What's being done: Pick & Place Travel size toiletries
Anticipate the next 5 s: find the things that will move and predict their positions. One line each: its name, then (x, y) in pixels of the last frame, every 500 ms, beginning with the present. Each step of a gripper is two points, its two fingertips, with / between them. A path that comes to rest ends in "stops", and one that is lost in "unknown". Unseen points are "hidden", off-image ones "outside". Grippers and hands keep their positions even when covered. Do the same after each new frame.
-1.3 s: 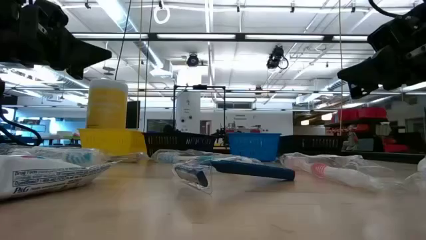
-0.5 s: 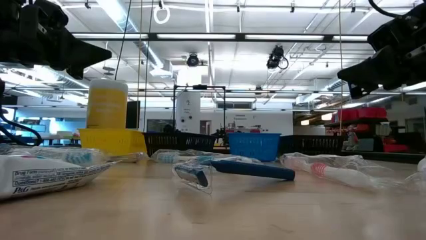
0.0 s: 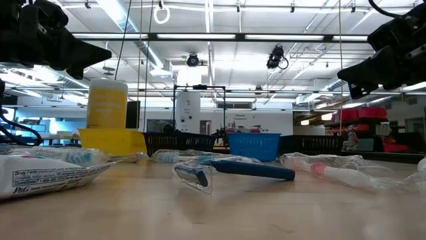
robot's left gripper: (111, 56)/(111, 55) (111, 56)/(111, 55) (111, 56)/(111, 55) (111, 56)/(111, 55) (111, 56)/(111, 55) (111, 56)/(111, 55) (111, 49)/(111, 48) (113, 62)/(110, 55) (117, 80)/(112, 73) (72, 142)/(64, 139) (50, 163)/(42, 163)
robot's right gripper: (340, 76)/(339, 76) (340, 76)/(340, 76) (340, 76)/(339, 76) (340, 76)/(339, 76) (340, 76)/(339, 76) (340, 76)/(339, 76) (340, 76)/(340, 76) (339, 71)/(338, 71) (322, 64)/(322, 64) (321, 76)/(320, 76) (321, 61)/(320, 62)

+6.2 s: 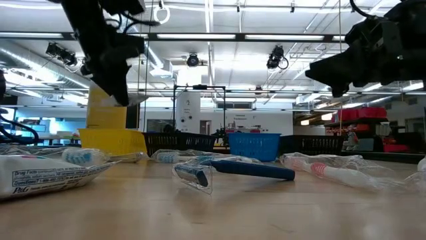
clear pack of cotton swabs: (125, 157) (125, 157) (125, 157) (125, 157) (125, 157) (125, 157) (125, 157) (124, 157) (146, 133) (181, 110) hidden
robot's left gripper: (124, 106)/(127, 106) (115, 131)/(119, 132) (118, 130)/(122, 131) (142, 106)/(140, 105) (137, 130)/(128, 129) (137, 154)/(130, 157) (134, 155)/(132, 155) (134, 154)/(134, 154) (166, 120)/(166, 120) (193, 110)/(193, 110) (190, 141)/(190, 141)
robot's right gripper: (309, 68)/(304, 74) (295, 67)/(290, 76) (265, 72)/(261, 80) (262, 85)/(258, 91) (265, 93)/(261, 99) (265, 95)/(261, 101) (269, 103)/(264, 108) (269, 103)/(264, 108) (268, 103)/(264, 107) (269, 103)/(264, 108) (270, 107)/(265, 111)

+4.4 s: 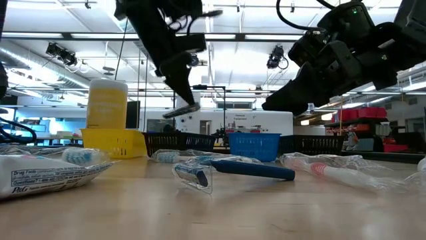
wrapped blue and white toothbrush: (203, 158) (203, 158) (203, 158) (203, 158) (203, 158) (203, 158) (204, 158) (207, 149) (221, 106) (255, 113) (268, 128)
robot's left gripper: (192, 104)/(192, 105) (189, 139)/(189, 139) (191, 139)/(192, 141) (185, 86)/(187, 86) (170, 78)/(172, 76) (181, 74)/(183, 73) (184, 73)/(186, 72) (184, 75)/(186, 74) (183, 77)/(185, 76) (184, 88)/(187, 88) (185, 89)/(188, 89)
robot's right gripper: (268, 102)/(264, 107) (270, 108)/(266, 112) (268, 108)/(264, 112) (273, 112)/(269, 117) (258, 98)/(257, 103) (228, 85)/(227, 91) (227, 154)/(230, 154) (236, 162)/(237, 162) (237, 111)/(238, 112) (278, 110)/(280, 110) (281, 130)/(282, 131)

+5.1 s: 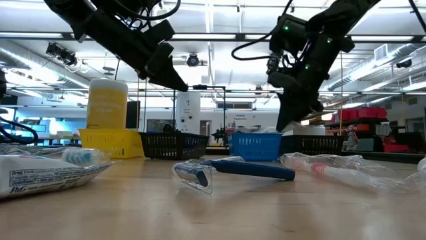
blue disposable razor: (230, 172) (230, 172) (230, 172) (230, 172) (230, 172) (230, 172) (232, 171) (236, 171) (246, 159) (285, 103) (312, 111)
robot's left gripper: (185, 89)/(188, 89) (185, 89)/(188, 89) (186, 91)/(189, 90) (189, 91)/(191, 89) (189, 91)/(191, 89) (190, 90)/(191, 88) (190, 90)/(192, 88) (190, 90)/(192, 87) (190, 89)/(192, 86) (194, 83)/(196, 80) (194, 81)/(197, 78)
robot's right gripper: (279, 130)/(281, 131) (279, 116)/(282, 118) (372, 98)/(364, 105) (346, 98)/(335, 107) (343, 84)/(328, 94) (290, 84)/(278, 94) (257, 115)/(241, 124) (265, 181)/(252, 178) (267, 173)/(262, 173) (287, 83)/(287, 83) (318, 121)/(320, 121)

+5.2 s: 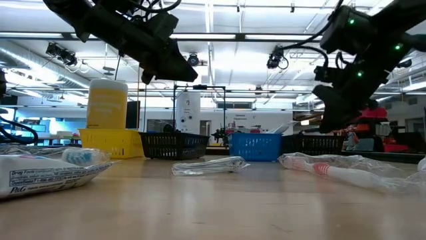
white P&G packet: (48, 175) (48, 175) (48, 175) (48, 175) (48, 175) (48, 175) (48, 175) (48, 175) (44, 176) (40, 177) (39, 177)
robot's left gripper: (195, 80)/(197, 77) (195, 80)/(198, 77) (167, 90)/(168, 87) (136, 91)/(134, 86) (150, 112)/(149, 108) (171, 63)/(173, 57) (133, 56)/(141, 36) (44, 144)/(54, 125) (34, 165)/(41, 148) (15, 157)/(24, 147) (25, 159)/(35, 147)
robot's right gripper: (321, 132)/(323, 131) (286, 110)/(292, 110) (265, 84)/(268, 88) (262, 80)/(264, 83) (257, 69)/(260, 73) (254, 56)/(257, 59) (253, 50)/(256, 53) (252, 52)/(255, 57) (253, 57)/(255, 61) stops

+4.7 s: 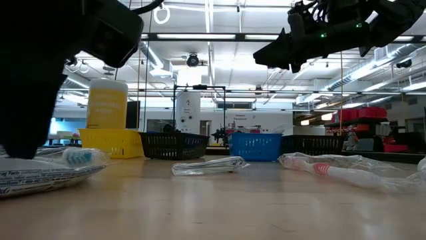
white P&G packet: (39, 177) (39, 177) (40, 181) (61, 173) (118, 79) (113, 116) hidden hidden hidden hidden hidden
robot's left gripper: (26, 157)/(37, 143) (25, 158)/(35, 147) (11, 198)/(13, 194) (71, 180)/(73, 179) (122, 83)/(125, 83) (114, 117)/(116, 119) (117, 131)/(122, 135) (142, 106)/(148, 106) (74, 82)/(81, 72) outside outside
robot's right gripper: (253, 56)/(255, 61) (253, 58)/(255, 63) (253, 59)/(255, 63) (254, 61)/(256, 65) (253, 58)/(255, 62) (253, 58)/(255, 62) (257, 75)/(258, 79) (255, 86)/(254, 92) (243, 47)/(245, 52) (248, 34)/(254, 40) (248, 30)/(254, 37)

